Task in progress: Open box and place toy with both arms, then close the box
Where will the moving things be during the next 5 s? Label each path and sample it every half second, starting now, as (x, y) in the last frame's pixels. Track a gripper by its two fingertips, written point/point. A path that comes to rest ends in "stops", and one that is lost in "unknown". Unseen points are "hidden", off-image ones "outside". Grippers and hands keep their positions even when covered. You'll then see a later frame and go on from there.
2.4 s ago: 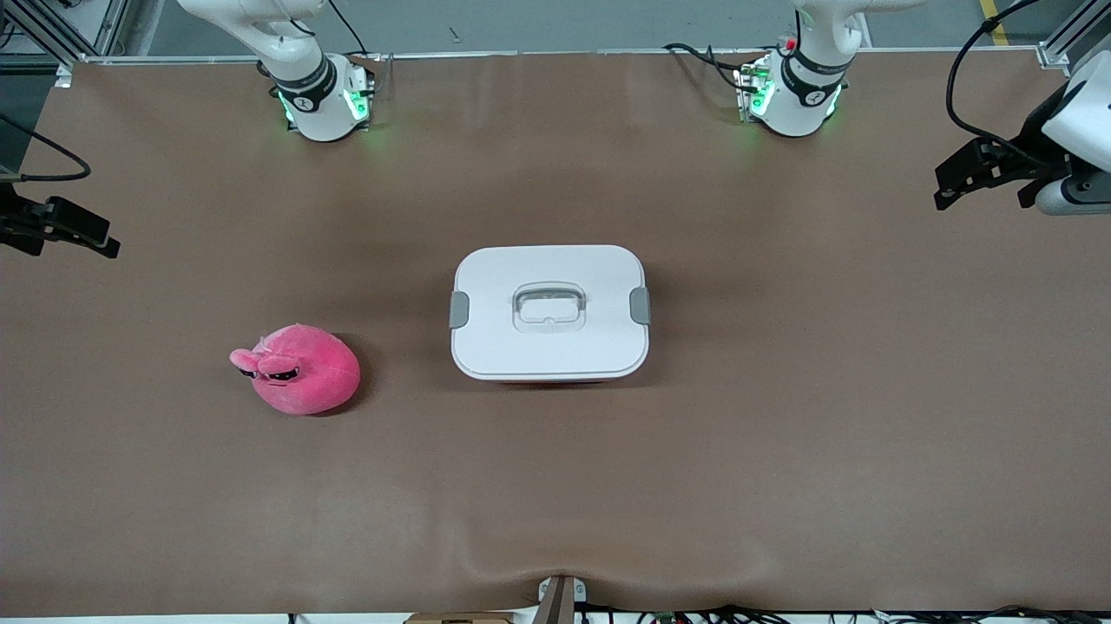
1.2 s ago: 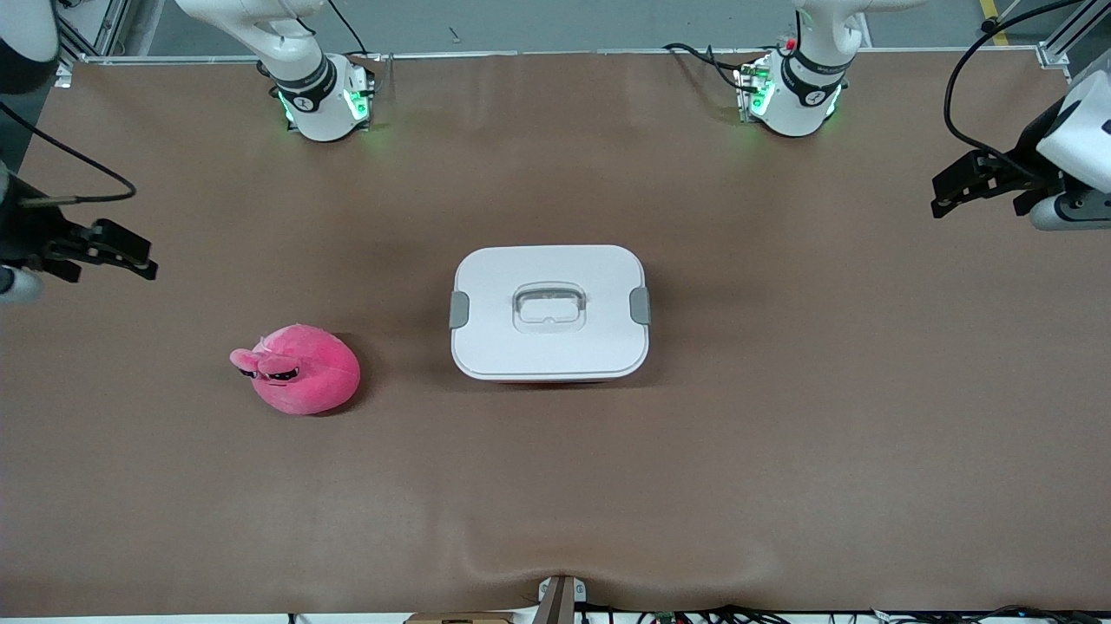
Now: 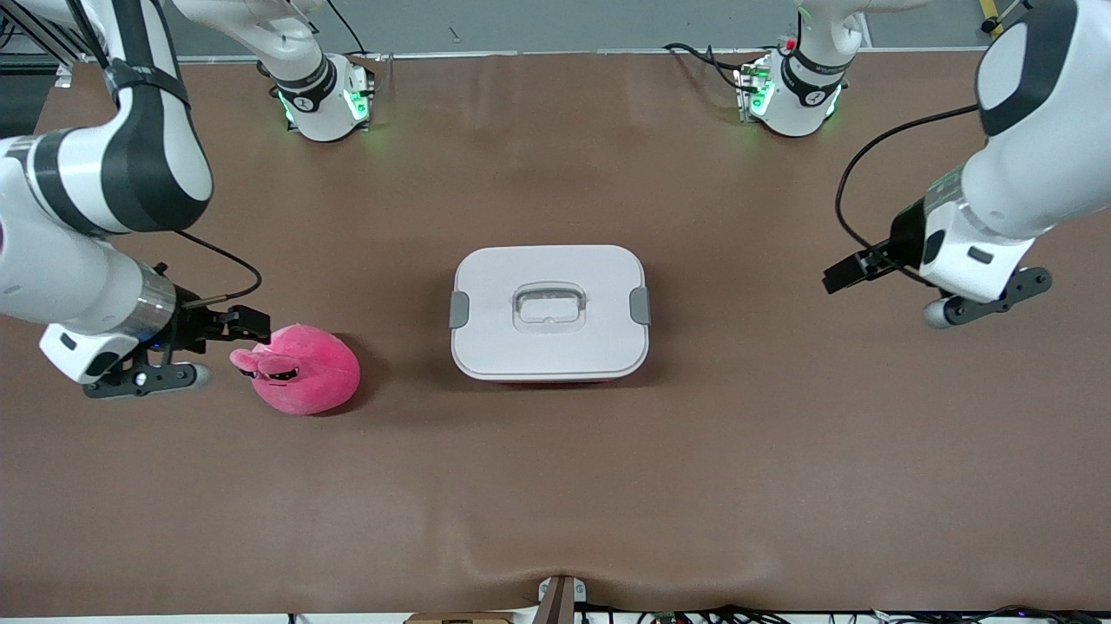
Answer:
robot's left gripper: (828, 288)/(884, 266) (753, 295)/(799, 260) (669, 297)/(699, 250) (604, 311)/(614, 263) (570, 316)/(571, 277) (560, 317)/(554, 281) (554, 311)/(549, 279) (554, 311)/(551, 285) (551, 305)/(549, 289) stops
robot's right gripper: (207, 346)/(267, 338) (241, 356)/(298, 347) (241, 364)/(297, 354) (254, 370)/(303, 361) (256, 368)/(301, 361) (262, 364)/(301, 357) (277, 363)/(288, 361) (270, 369)/(277, 368) (267, 355)/(273, 353) (289, 338)/(294, 334) (272, 334)/(276, 328)

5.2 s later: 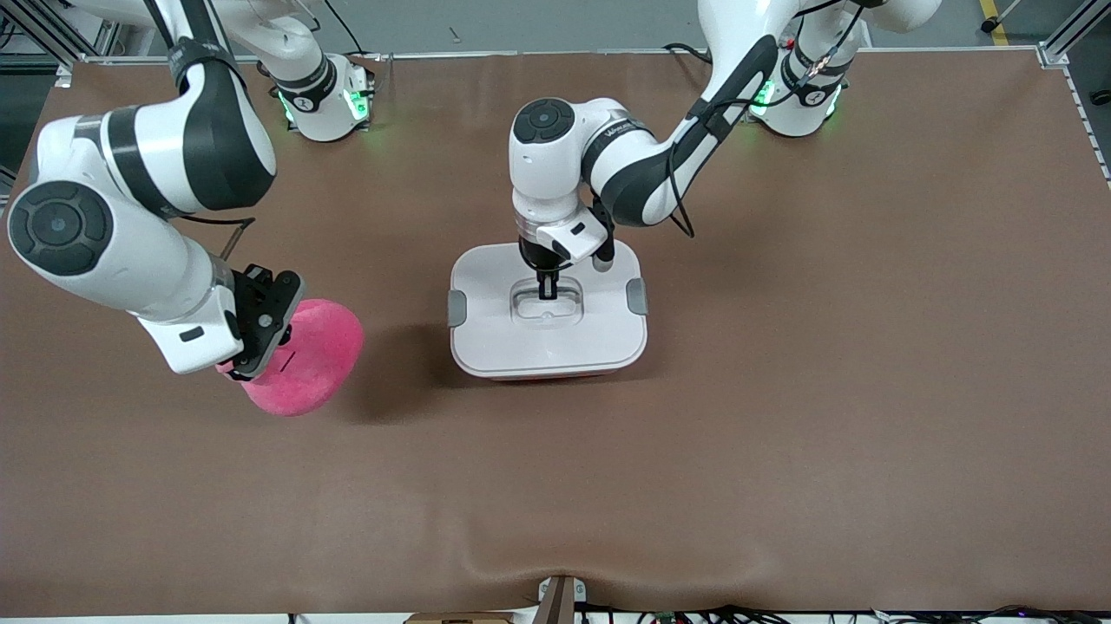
pink plush toy: (300, 357) (308, 348) (316, 339) (340, 323) (427, 281) (450, 283) (471, 285) (481, 289) (568, 304) (543, 317) (545, 317)
white box lid with grey clips: (549, 309) (570, 300) (592, 292) (627, 290) (719, 312) (760, 318) (791, 322) (789, 318) (788, 314) (776, 309) (712, 302)
robot's left gripper: (547, 297)/(547, 294) (545, 297)/(545, 294) (556, 282)/(556, 279) (625, 279)/(626, 275) (724, 305)/(725, 301) (790, 316)/(792, 312) (793, 317)/(795, 313) (790, 315)/(792, 311) (791, 311)/(793, 307) (787, 309)/(789, 305) (717, 300)/(718, 296)
robot's right gripper: (266, 332)/(270, 325) (251, 326)/(255, 319) (249, 318)/(251, 312) (305, 296)/(305, 288) (413, 246)/(411, 240) (471, 233)/(469, 227) (466, 240)/(463, 235) (472, 246)/(465, 232) (476, 252)/(462, 226) (461, 269)/(443, 225) (342, 289)/(342, 230)

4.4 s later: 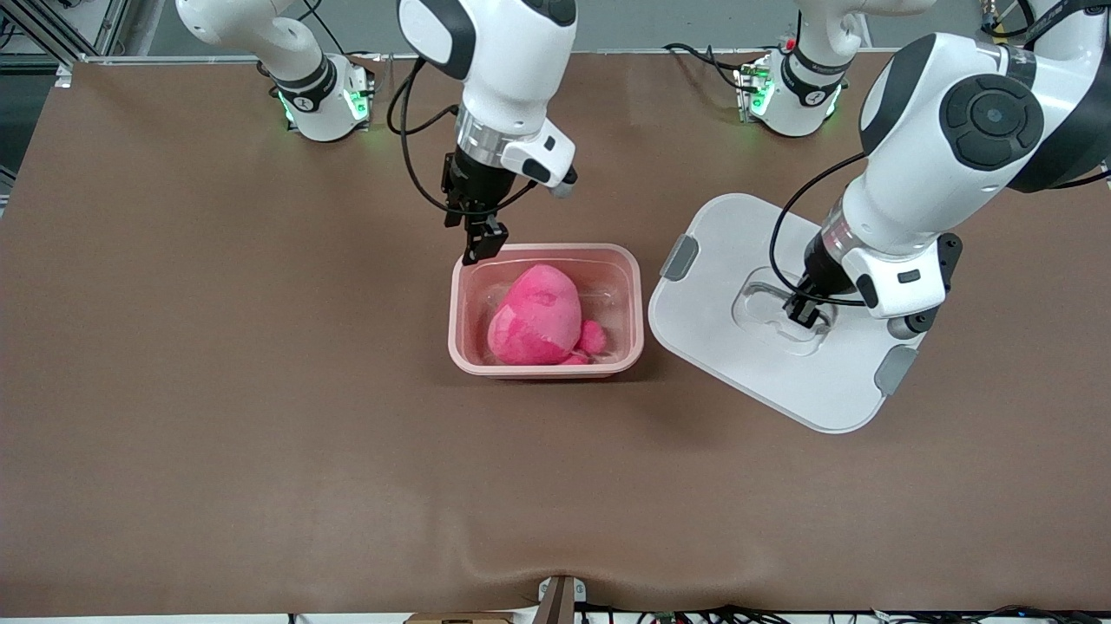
white box lid with grey clips: (788, 312) (743, 302) (634, 302) (600, 299) (566, 297) (555, 301) (550, 308) stops
robot's left gripper: (791, 310)/(792, 306) (747, 301)/(749, 297) (639, 298)/(639, 293) (581, 298)/(581, 294) (558, 289)/(558, 285) (556, 300)/(556, 296) (545, 301)/(545, 298) stops
robot's right gripper: (469, 260)/(453, 226) (394, 286)/(385, 230) (253, 305)/(276, 242) (132, 310)/(194, 256) (11, 289)/(99, 257) outside/(50, 276) (44, 245)/(106, 248) (58, 258)/(123, 261) (65, 265)/(131, 266) (61, 268)/(127, 269) (52, 270)/(121, 270)

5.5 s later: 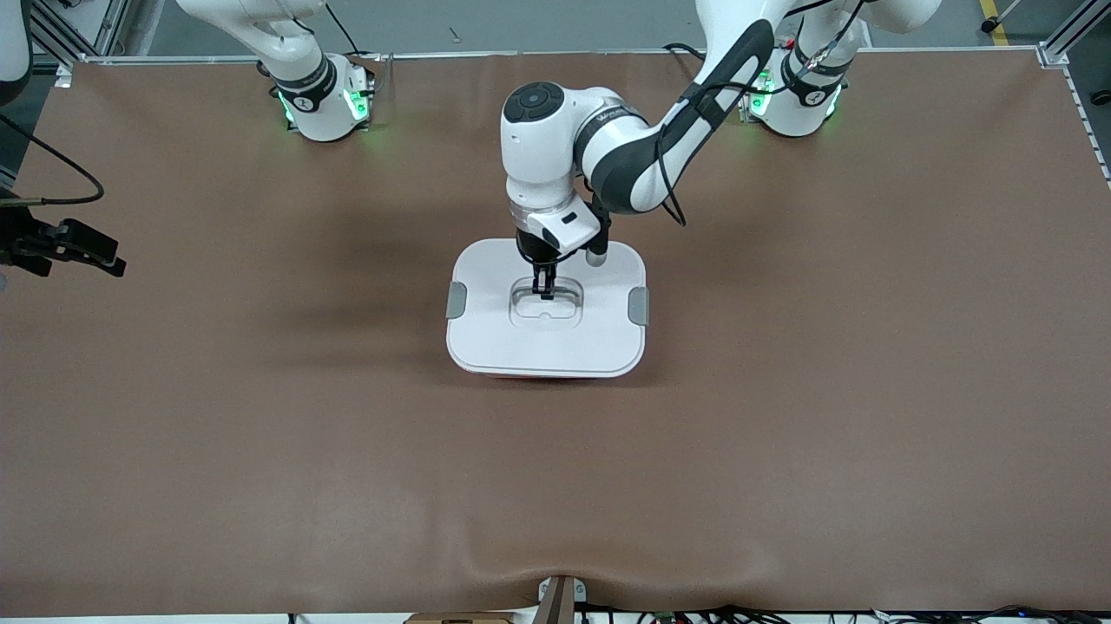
robot's left gripper: (546, 297)/(547, 294) (547, 299)/(547, 296) (546, 300)/(546, 297) (546, 309)/(548, 277) (613, 284)/(631, 234) (768, 286)/(816, 245) (895, 275)/(963, 254) (960, 220)/(1040, 211) (949, 188)/(1029, 180) (928, 189)/(1005, 186) (929, 194)/(1006, 192)

